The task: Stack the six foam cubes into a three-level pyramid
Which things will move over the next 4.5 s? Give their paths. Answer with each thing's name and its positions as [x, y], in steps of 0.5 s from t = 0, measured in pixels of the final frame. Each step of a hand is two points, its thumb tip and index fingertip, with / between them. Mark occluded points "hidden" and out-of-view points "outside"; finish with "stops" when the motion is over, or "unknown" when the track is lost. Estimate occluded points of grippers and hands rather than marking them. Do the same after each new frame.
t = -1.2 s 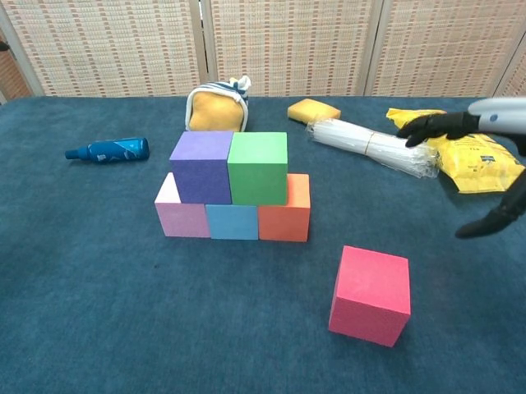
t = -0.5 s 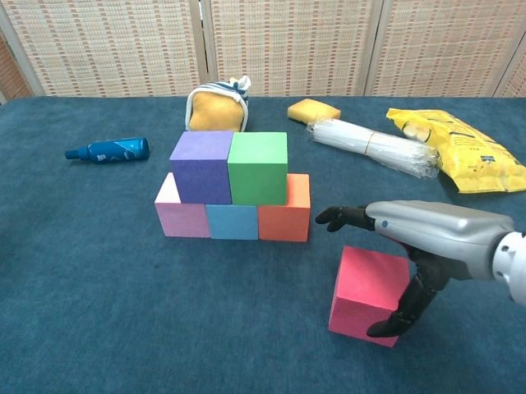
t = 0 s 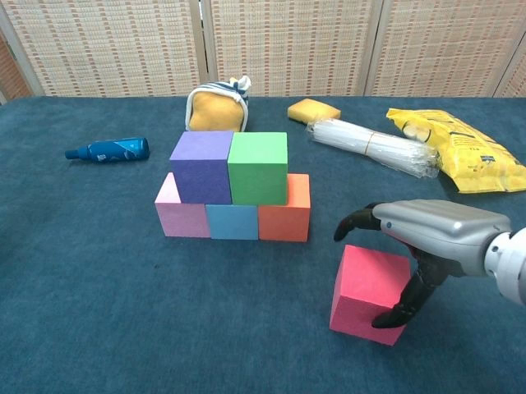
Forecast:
red-pink foam cube: [372, 295] [394, 256] [347, 109] [253, 74] [235, 106] [231, 112] [225, 117] stops
five-fingered robot hand: [374, 323]/[335, 239] [403, 285]/[365, 211] [360, 126]/[306, 69] [257, 83]/[228, 34] [238, 117]/[217, 74] [233, 125]/[211, 80] [227, 131]/[206, 86] [229, 133]/[206, 88] [234, 130]/[208, 76] [257, 100]/[228, 36]

